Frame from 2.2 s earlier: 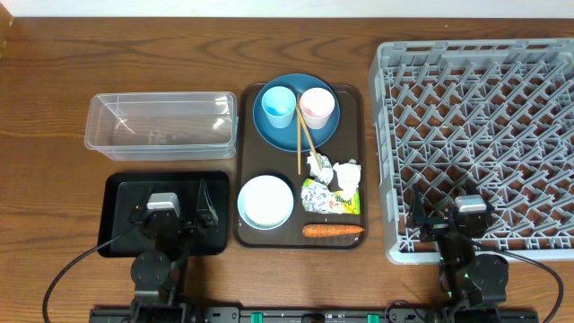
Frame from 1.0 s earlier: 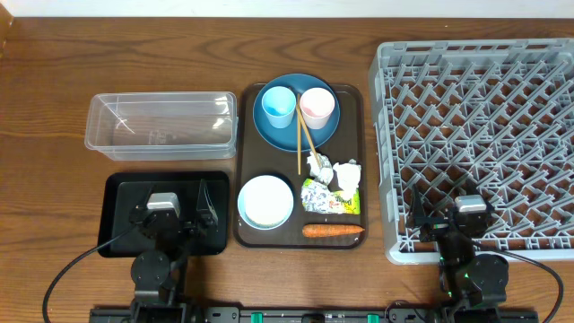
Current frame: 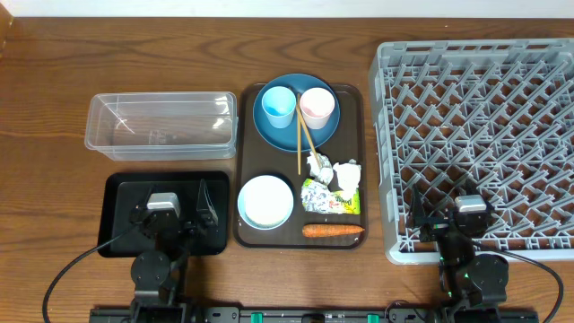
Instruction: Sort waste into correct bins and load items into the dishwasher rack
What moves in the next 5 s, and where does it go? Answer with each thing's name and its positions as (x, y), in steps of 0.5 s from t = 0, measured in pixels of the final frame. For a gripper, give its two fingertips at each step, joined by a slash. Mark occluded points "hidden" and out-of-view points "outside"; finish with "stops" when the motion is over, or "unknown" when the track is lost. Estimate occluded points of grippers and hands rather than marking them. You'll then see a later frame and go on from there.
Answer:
robot's left gripper: (156, 185)/(203, 182) (156, 185)/(203, 182) (158, 184)/(204, 182) (172, 190)/(217, 193) (195, 180)/(240, 202) (207, 201)/(245, 211) (179, 195)/(224, 184) (235, 191)/(282, 197) (271, 198)/(297, 203) (279, 205)/(295, 208) (284, 209)/(298, 211)

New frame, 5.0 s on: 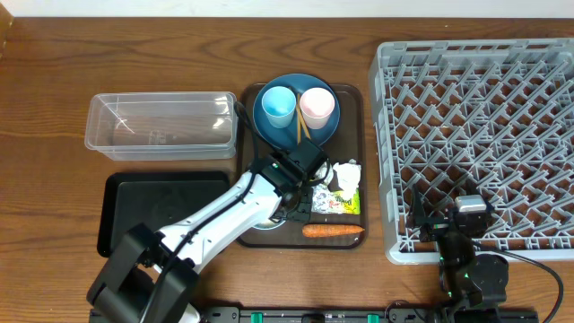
light blue bowl: (265, 202) (265, 202) (264, 202) (259, 201) (251, 198) (216, 199) (162, 201) (156, 197) (158, 192) (162, 187) (166, 187)
white rice: (265, 201) (265, 201) hidden hidden hidden hidden (150, 205) (152, 207) (153, 217) (158, 225) (162, 226)
robot's left gripper: (284, 209)/(298, 211) (284, 203)/(296, 204) (283, 206)/(291, 207) (285, 207)/(287, 207) (289, 201)/(290, 201) (231, 184)/(232, 184) (170, 184)/(171, 183) (160, 178)/(161, 177) (154, 179)/(154, 178) (154, 173)/(153, 173) (160, 179)/(160, 178)

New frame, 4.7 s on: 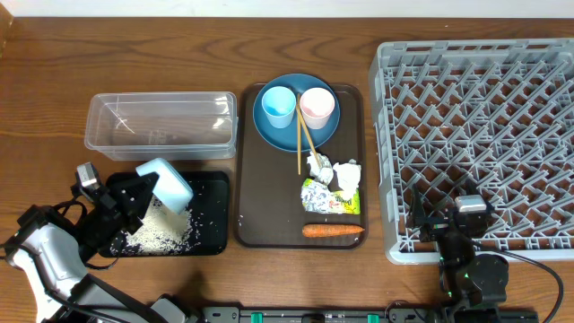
light blue bowl: (165, 186) (166, 187) (166, 187) (167, 185) (186, 178) (230, 191) (260, 199) (267, 204) stops
robot's left gripper: (157, 176)/(157, 175) (159, 178)/(159, 177) (158, 177)/(158, 177) (159, 179)/(159, 179) (195, 163)/(195, 163) (258, 187)/(259, 187) (288, 199)/(291, 199) (284, 209)/(296, 212) (281, 197)/(303, 203) (305, 193)/(325, 208) (304, 187)/(322, 203)

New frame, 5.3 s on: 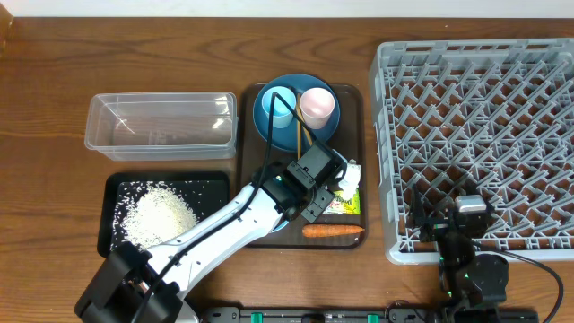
yellow and silver wrapper: (330, 198) (330, 198) (330, 198) (332, 198) (339, 192) (343, 183) (274, 136) (194, 108) (173, 126) (172, 136) (171, 135)
crumpled white tissue: (347, 178) (347, 178) (347, 178) (348, 178) (348, 168) (343, 155) (341, 151) stops
robot's left gripper: (303, 184)/(322, 200) (303, 184)/(322, 201) (300, 182)/(318, 197) (302, 180)/(319, 194) (306, 188)/(307, 189) (317, 185)/(318, 186) (233, 134)/(234, 134) (154, 123)/(155, 123) (128, 133)/(151, 124) (143, 116)/(175, 103) (287, 182)/(312, 186)

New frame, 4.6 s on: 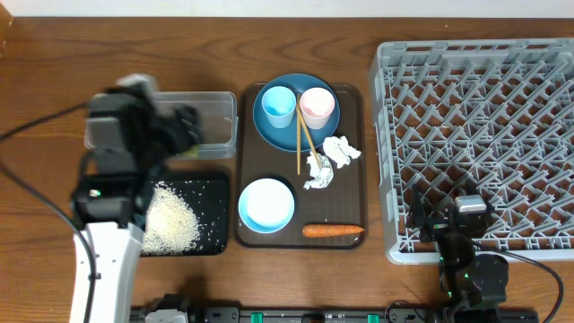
crumpled off-white paper: (319, 171) (319, 171) (319, 171) (319, 171) (319, 171) hidden hidden hidden (246, 127) (216, 124) (209, 129)
robot's left gripper: (182, 128)/(212, 119) (299, 187)/(325, 192) (320, 185)/(344, 190) (317, 177)/(341, 181) (313, 172)/(337, 176) (316, 176)/(331, 179) (320, 188)/(321, 189) (332, 196)/(333, 197) (267, 136)/(268, 136) (205, 118)/(206, 118) (182, 128)/(203, 116)

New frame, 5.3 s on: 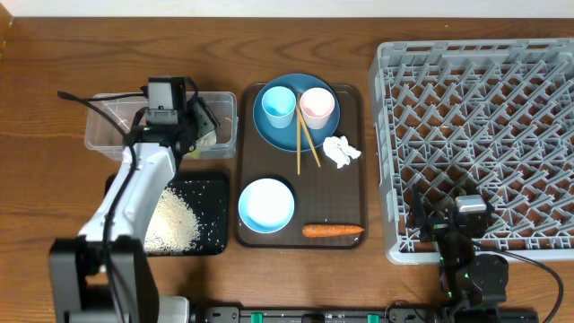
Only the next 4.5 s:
robot's left gripper: (187, 124)/(210, 110) (224, 138)/(249, 128) (289, 145)/(301, 142) (341, 154)/(353, 152) (352, 131)/(368, 127) (336, 146)/(357, 141) (346, 151)/(368, 149) (339, 150)/(364, 145) (334, 160)/(357, 155) (344, 160)/(345, 160)

